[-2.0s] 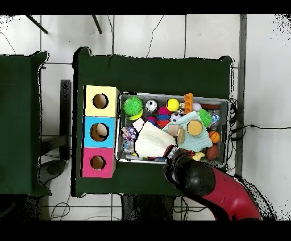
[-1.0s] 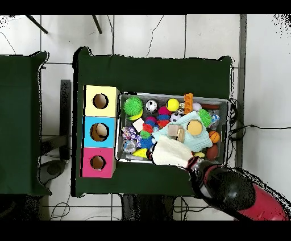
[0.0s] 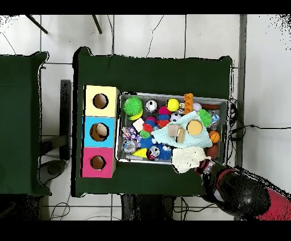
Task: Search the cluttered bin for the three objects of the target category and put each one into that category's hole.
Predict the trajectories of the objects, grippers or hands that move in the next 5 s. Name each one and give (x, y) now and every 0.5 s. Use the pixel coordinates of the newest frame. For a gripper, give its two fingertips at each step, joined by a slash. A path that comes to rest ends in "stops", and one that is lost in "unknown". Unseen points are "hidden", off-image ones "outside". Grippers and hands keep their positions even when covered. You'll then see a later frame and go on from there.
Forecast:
gripper: (205, 163)/(205, 163) (204, 161)/(204, 161) (200, 164)/(200, 164) (199, 165)/(199, 165) (195, 164)/(204, 167) (194, 160)/(203, 163) (188, 155)/(197, 157) (177, 155)/(187, 157) (171, 153)/(181, 155) (156, 153)/(166, 154) (139, 151)/(149, 152)

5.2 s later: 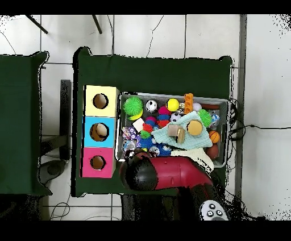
gripper: (137, 151)/(147, 152) (128, 156)/(137, 157) (126, 160)/(135, 161) (129, 160)/(138, 162) (130, 164)/(138, 165) (129, 168)/(137, 170) (129, 171)/(137, 172) (128, 173)/(136, 174) (128, 172)/(136, 173) (131, 165)/(139, 167) (134, 165)/(142, 167)

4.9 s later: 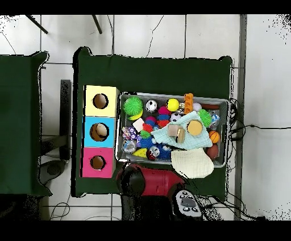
gripper: (134, 164)/(142, 166) (134, 163)/(143, 166) (133, 163)/(141, 165) (125, 172)/(134, 174) (124, 178)/(132, 180) (123, 181)/(131, 183) (125, 173)/(133, 175) (126, 174)/(134, 177) (125, 178)/(133, 181) (124, 173)/(132, 176) (117, 173)/(126, 175)

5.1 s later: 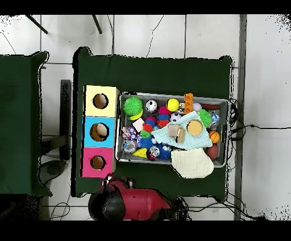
gripper: (117, 175)/(126, 177) (120, 182)/(129, 184) (127, 185)/(135, 188) (130, 181)/(138, 184) (126, 180)/(134, 183) (124, 180)/(132, 183) (126, 184)/(134, 186) (128, 178)/(136, 180) (127, 176)/(135, 178) (128, 173)/(136, 175) (133, 162)/(141, 165)

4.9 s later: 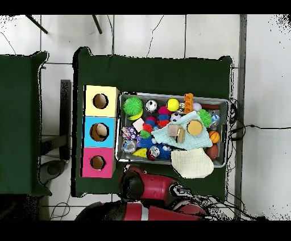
gripper: (132, 166)/(140, 168) (134, 163)/(142, 165) (135, 165)/(143, 167) (134, 164)/(142, 166) (135, 159)/(143, 161) (141, 142)/(150, 146) (151, 121)/(159, 125) (149, 118)/(158, 121) (135, 121)/(144, 124) (130, 126)/(139, 129) (130, 134)/(139, 136)

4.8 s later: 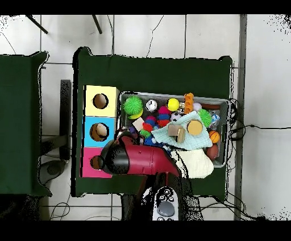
gripper: (130, 130)/(140, 132) (129, 142)/(138, 144) (127, 153)/(136, 155) (124, 155)/(133, 157) (125, 156)/(134, 158) (135, 157)/(135, 158) (136, 161)/(136, 161) (133, 161)/(133, 161) (134, 160)/(134, 160) (136, 156)/(136, 156) (140, 154)/(140, 154)

